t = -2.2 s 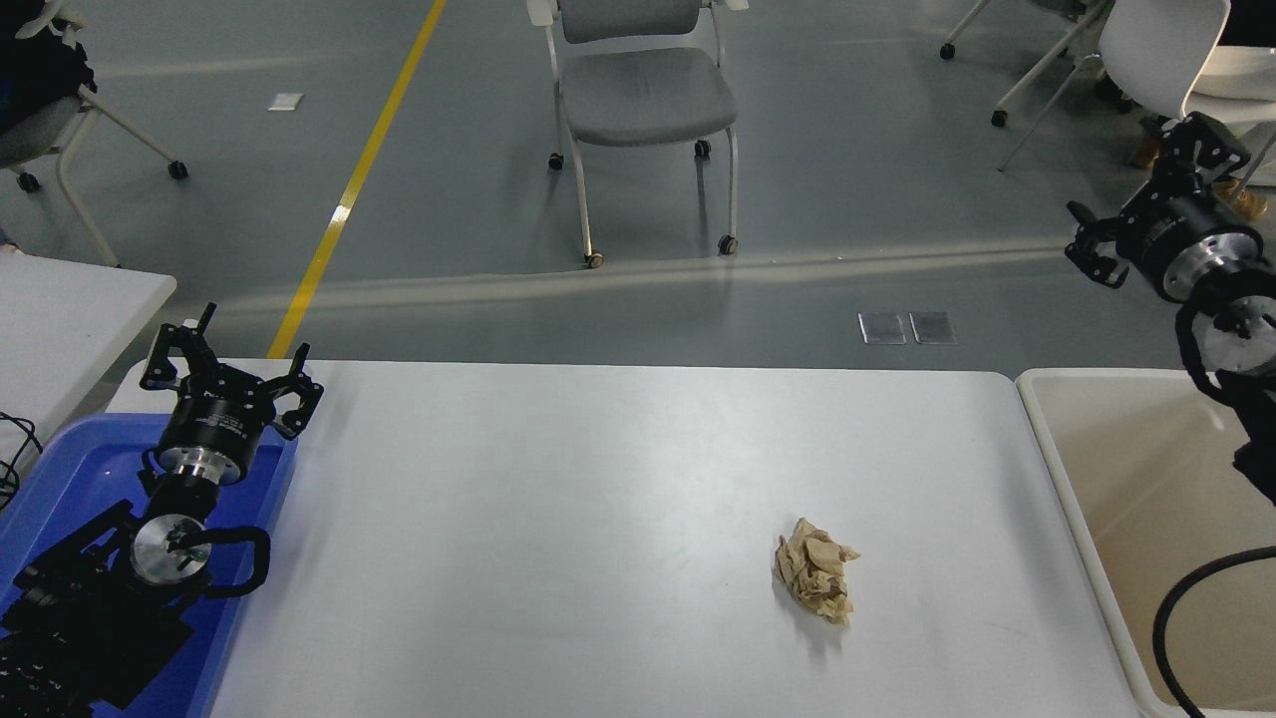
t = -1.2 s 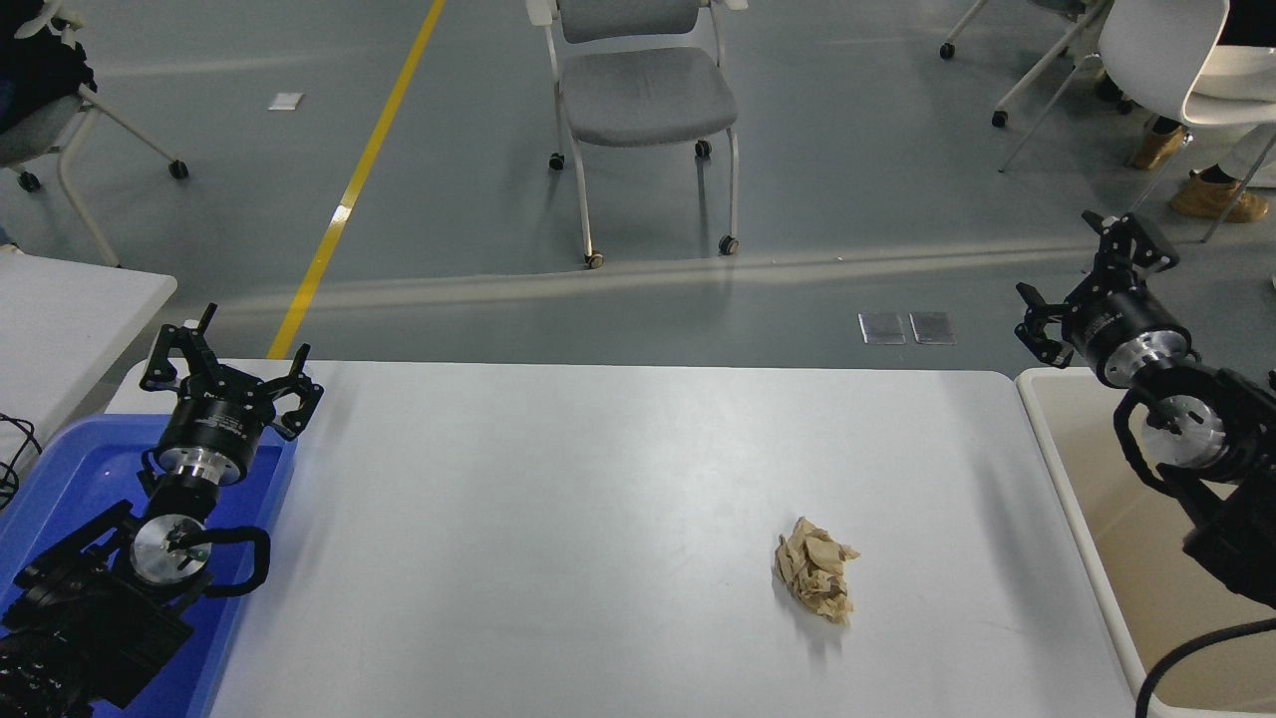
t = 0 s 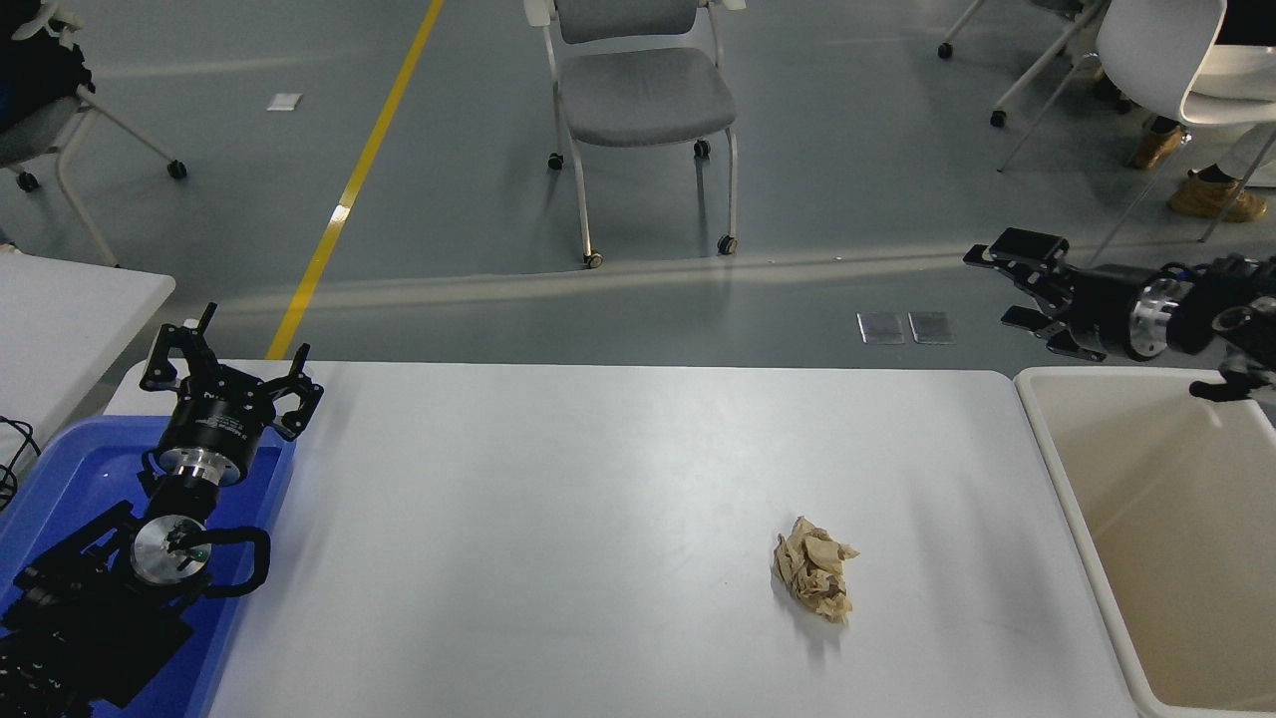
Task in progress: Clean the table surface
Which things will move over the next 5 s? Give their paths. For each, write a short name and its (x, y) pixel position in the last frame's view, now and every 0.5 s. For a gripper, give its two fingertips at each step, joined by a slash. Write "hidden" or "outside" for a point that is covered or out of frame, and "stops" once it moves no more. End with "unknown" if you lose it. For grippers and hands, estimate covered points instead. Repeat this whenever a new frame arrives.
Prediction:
crumpled brown paper: (815, 570) (815, 570) (815, 570) (815, 570) (815, 570) (815, 565) (816, 546) (820, 508) (847, 414) (945, 301) (1085, 225)
robot's right gripper: (962, 250)/(995, 305) (856, 341)/(913, 360) (833, 465)/(895, 449) (816, 542)/(874, 513) (803, 597)/(859, 567) (805, 603)/(855, 578) (814, 595)/(814, 595) (814, 563)/(814, 563) (818, 462)/(818, 462) (907, 324)/(907, 324) (1028, 249)/(1028, 249)

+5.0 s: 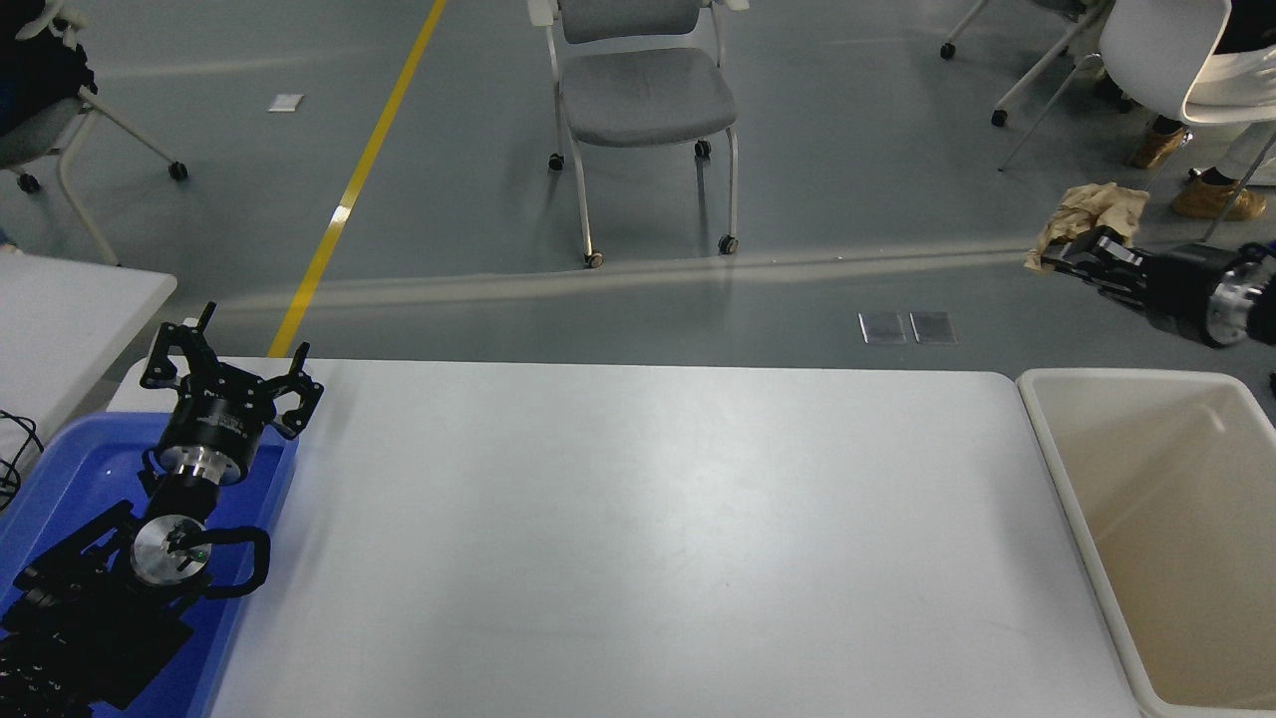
crumpled brown paper: (1089, 223) (1217, 275) (1267, 423) (1272, 500) (1242, 522) (1185, 542) (1128, 552) hidden hidden hidden hidden
robot's right gripper: (1033, 248)/(1033, 248) (1175, 299)/(1175, 299) (1264, 409)/(1264, 409) (1274, 494)/(1274, 494) (1207, 538)/(1207, 538) (1156, 562)/(1159, 564) (1145, 510)/(1205, 566) (1208, 412)/(1224, 483) outside/(1258, 351) outside/(1215, 271) (1192, 164)/(1110, 226)

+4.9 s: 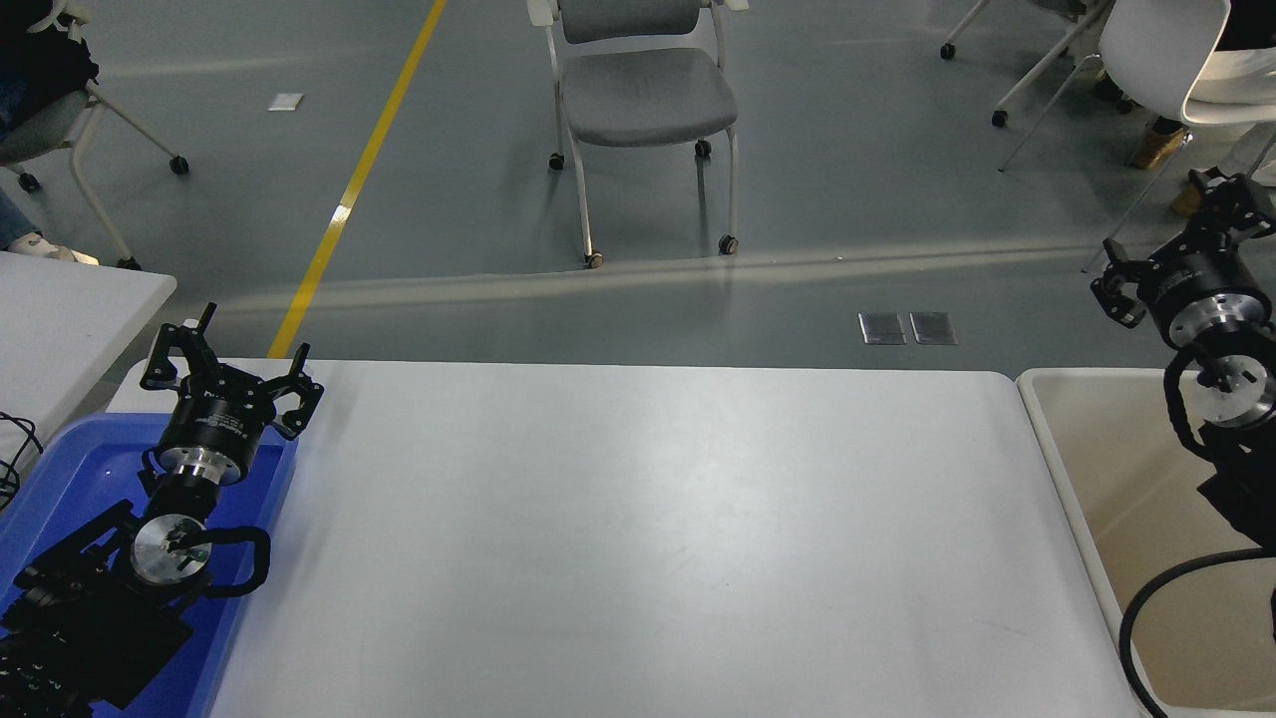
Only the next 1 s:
robot's right gripper: (1213, 166)/(1129, 229) (1122, 208)/(1043, 262) (1079, 251)/(1002, 299)

